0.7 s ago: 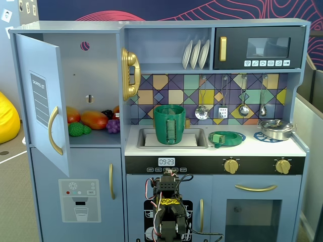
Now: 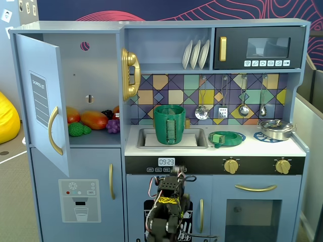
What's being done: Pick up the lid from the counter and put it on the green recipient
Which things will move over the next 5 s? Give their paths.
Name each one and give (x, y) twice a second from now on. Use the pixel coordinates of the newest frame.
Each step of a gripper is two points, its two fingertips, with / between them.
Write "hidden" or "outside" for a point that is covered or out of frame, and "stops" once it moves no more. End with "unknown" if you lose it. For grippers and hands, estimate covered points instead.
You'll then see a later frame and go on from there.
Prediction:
green plastic lid: (226, 139) (226, 139) (226, 139) (226, 139) (226, 139) (219, 137) (210, 127) (202, 114) (194, 101) (185, 98) (176, 103)
black robot gripper: (177, 186)/(183, 186) (192, 161)/(202, 162) (207, 137)/(221, 138) (214, 138)/(227, 140) (214, 137)/(224, 139) (210, 135)/(218, 137) (202, 127)/(210, 129) (194, 115)/(203, 116) (187, 104)/(195, 104) (180, 101)/(188, 102) (173, 105)/(181, 106)

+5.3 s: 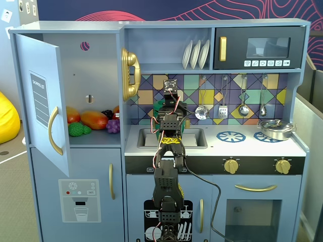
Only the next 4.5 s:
black robot gripper: (169, 108)/(177, 108) (169, 109)/(177, 109) (168, 110)/(178, 110) (166, 111)/(180, 111) (165, 110)/(181, 110) (165, 116)/(181, 116) (168, 151)/(180, 151) (172, 186)/(179, 186) (168, 188)/(173, 188) (168, 188)/(173, 188)

